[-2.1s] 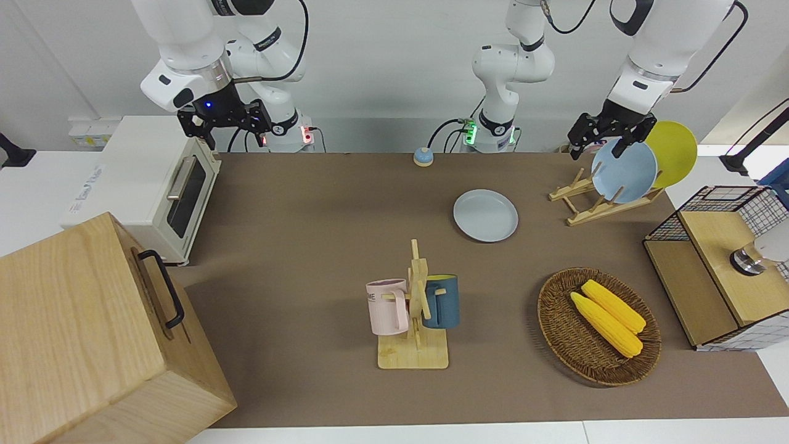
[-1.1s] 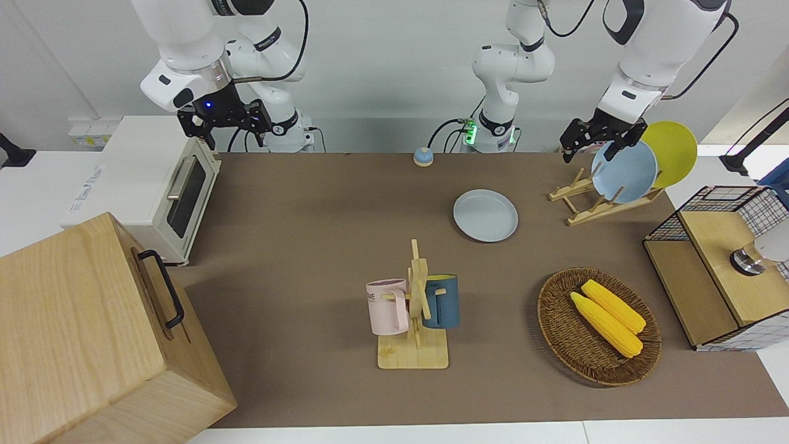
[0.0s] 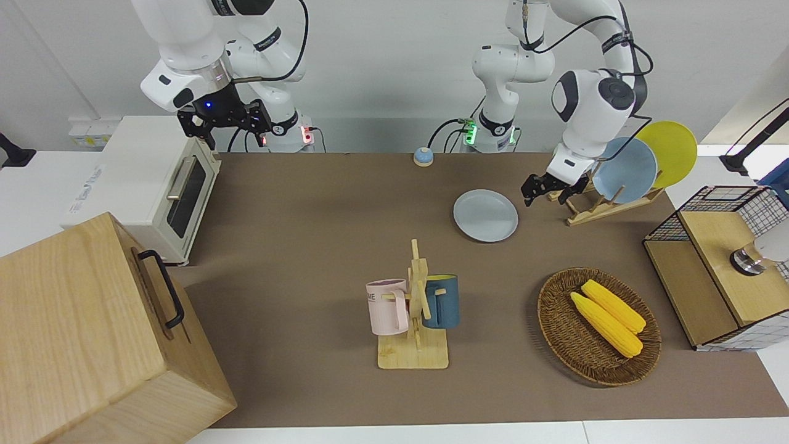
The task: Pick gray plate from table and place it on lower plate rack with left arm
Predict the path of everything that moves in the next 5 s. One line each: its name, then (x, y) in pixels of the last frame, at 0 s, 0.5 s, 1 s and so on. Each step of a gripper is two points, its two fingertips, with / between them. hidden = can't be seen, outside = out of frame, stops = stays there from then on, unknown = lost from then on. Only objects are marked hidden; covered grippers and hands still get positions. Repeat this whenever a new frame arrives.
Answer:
gray plate: (486, 215) (486, 215) (486, 215) (486, 215) (485, 216) (485, 217) (485, 216) (491, 207) (502, 192) (528, 169) (567, 151)
right gripper: (528, 206)/(561, 203) (515, 211)/(547, 209) (505, 216)/(538, 213) (504, 219)/(520, 218) (507, 220)/(513, 220) (509, 218)/(513, 218) (510, 216)/(514, 216) (519, 204)/(523, 204) (534, 186)/(537, 186) (562, 158)/(566, 158) (592, 136)/(596, 137)

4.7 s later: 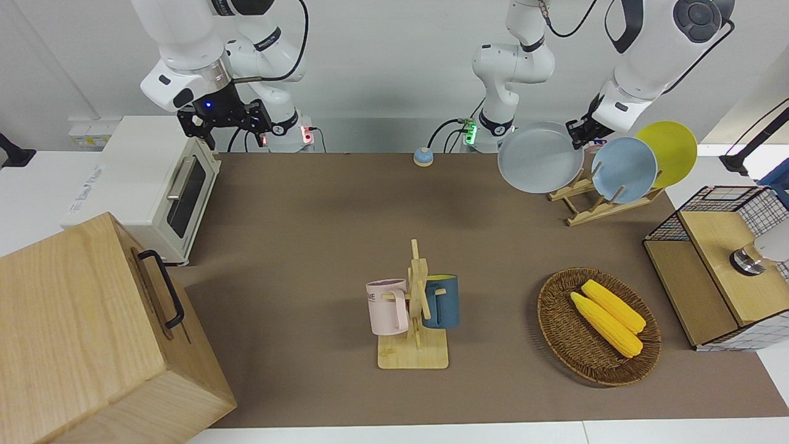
gray plate: (540, 159) (588, 144) (592, 143) (604, 152) (607, 162) (602, 169) (597, 175) (592, 180) (587, 186) stops
right gripper: (576, 148)/(579, 148) (604, 127)/(608, 128) (607, 126)/(610, 127) (615, 138)/(619, 139) (617, 148)/(620, 149) (612, 155)/(616, 156) (608, 161)/(611, 162) (603, 166)/(607, 167) (599, 171)/(602, 172) (592, 170)/(609, 173) (591, 163)/(618, 166)

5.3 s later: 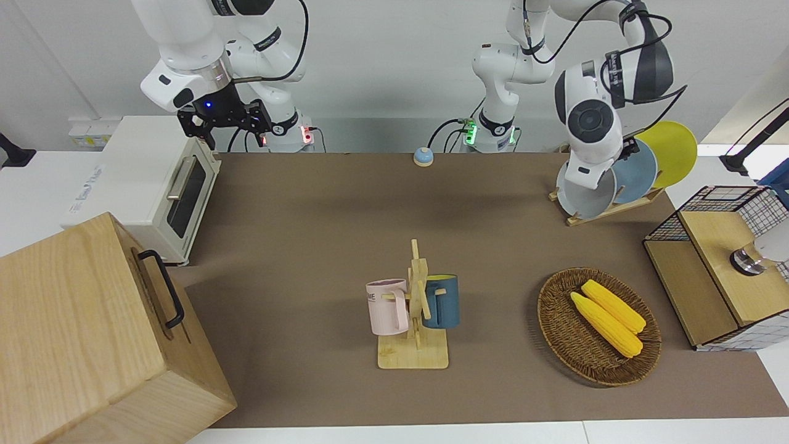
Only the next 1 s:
right gripper: (592, 158)/(624, 160) (575, 163)/(611, 164) (559, 167)/(599, 168)

